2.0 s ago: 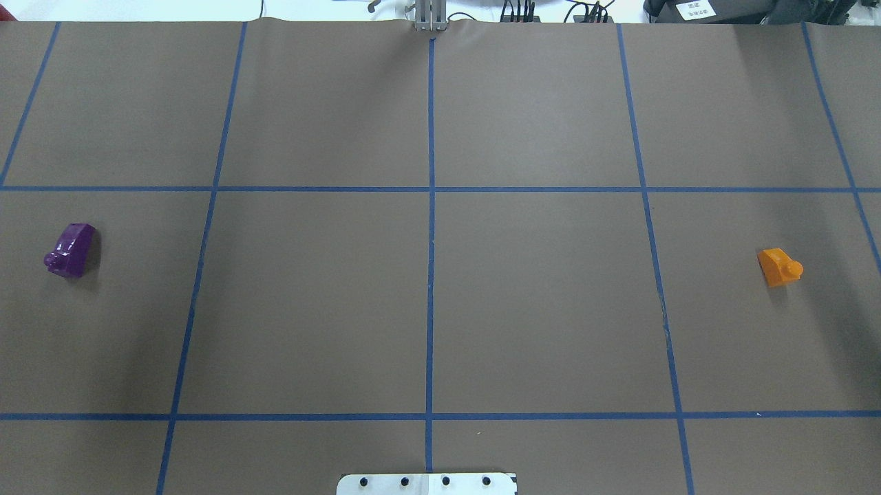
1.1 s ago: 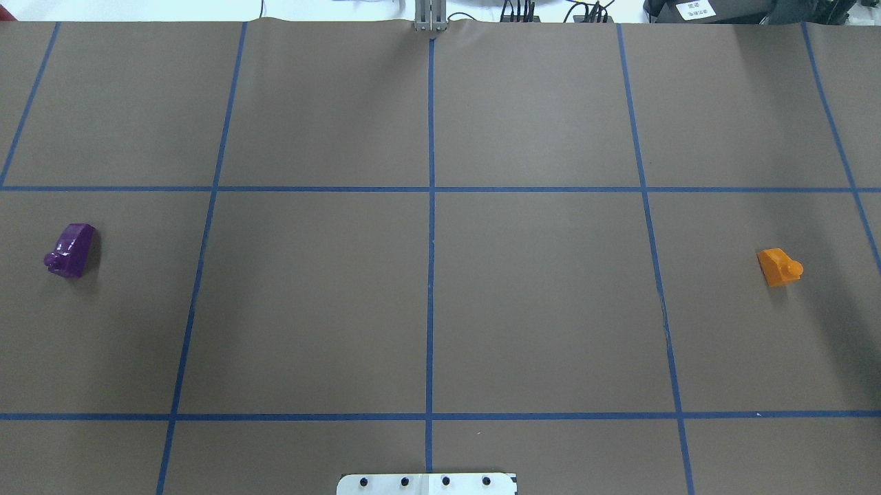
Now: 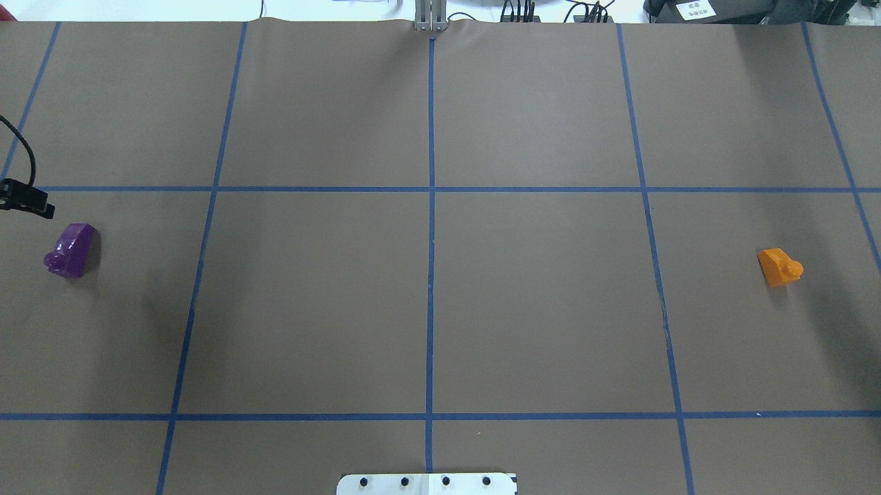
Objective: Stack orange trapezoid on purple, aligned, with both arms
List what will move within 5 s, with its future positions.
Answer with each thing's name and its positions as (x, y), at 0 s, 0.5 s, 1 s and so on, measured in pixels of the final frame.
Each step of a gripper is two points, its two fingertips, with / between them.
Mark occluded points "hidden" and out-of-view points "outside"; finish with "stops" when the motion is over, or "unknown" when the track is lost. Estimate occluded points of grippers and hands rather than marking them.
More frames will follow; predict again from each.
purple trapezoid block: (72, 250) (72, 250) (75, 246) (101, 240) (224, 221) (338, 208) (412, 216) (426, 226) (434, 235) stops
robot's left gripper: (23, 229)/(74, 231) (46, 248)/(93, 249) (60, 253)/(85, 253) (90, 233)/(108, 235) (203, 209)/(220, 213) (332, 207)/(349, 214) (404, 214)/(420, 223) (417, 221)/(432, 230) (423, 228)/(444, 241) (422, 202)/(465, 226) (396, 153)/(447, 174)
robot's right gripper: outside outside outside outside outside outside outside outside outside outside (847, 170)/outside

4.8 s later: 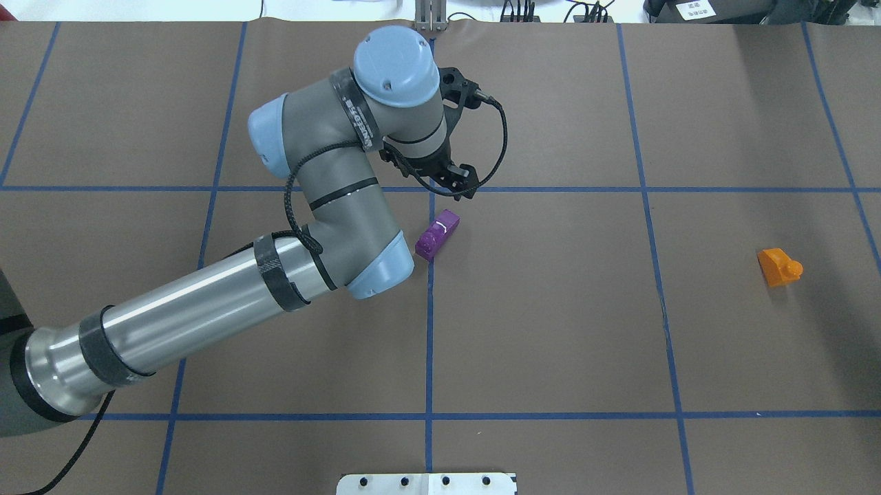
orange trapezoid block: (779, 267) (779, 267) (779, 267) (779, 267) (779, 267) (779, 267) (778, 266) (764, 248) (705, 203) (593, 160) (483, 168)
robot's left gripper: (411, 173)/(458, 195) (383, 142)/(436, 164) (369, 144)/(422, 166) (366, 146)/(420, 168) (365, 147)/(418, 169) (364, 148)/(417, 170) (363, 149)/(416, 171) (361, 147)/(415, 169) (322, 121)/(377, 143) (166, 99)/(218, 123) outside/(40, 136)
robot's right gripper: (880, 162)/outside (821, 194)/(869, 199) (779, 239)/(827, 236) (759, 263)/(807, 257) (757, 272)/(804, 266) (756, 271)/(791, 267) (757, 271)/(786, 268) (751, 265)/(768, 263) (703, 205)/(722, 205) (566, 154)/(587, 158) (468, 168)/(488, 176)

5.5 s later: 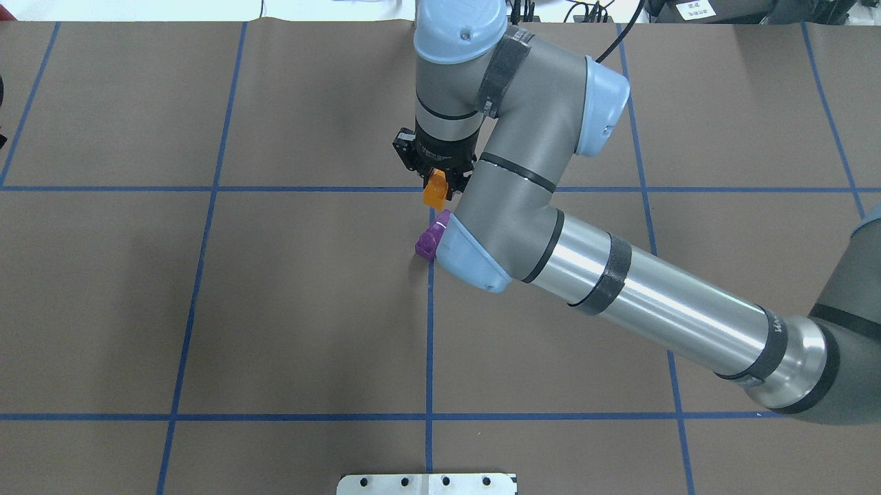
orange trapezoid block: (438, 187) (424, 211) (425, 223) (428, 227) (427, 230) (426, 230) (426, 230) (427, 231) (427, 235) stops
robot's right gripper: (423, 188)/(442, 197) (415, 206)/(431, 217) (417, 218)/(432, 230) (423, 222)/(437, 234) (419, 224)/(434, 235) (418, 223)/(433, 234) (418, 223)/(432, 235) (420, 224)/(432, 237) (421, 229)/(433, 242) stops

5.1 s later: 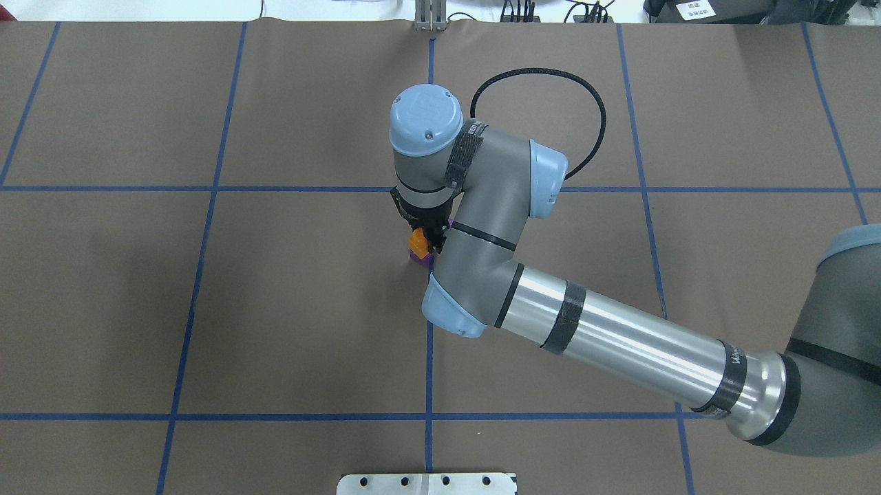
robot's right gripper: (417, 234)/(430, 247) (417, 233)/(430, 246) (417, 236)/(431, 248) (407, 223)/(433, 247) (418, 155)/(459, 192) (585, 111)/(642, 132) (775, 122)/(837, 123) outside outside outside outside

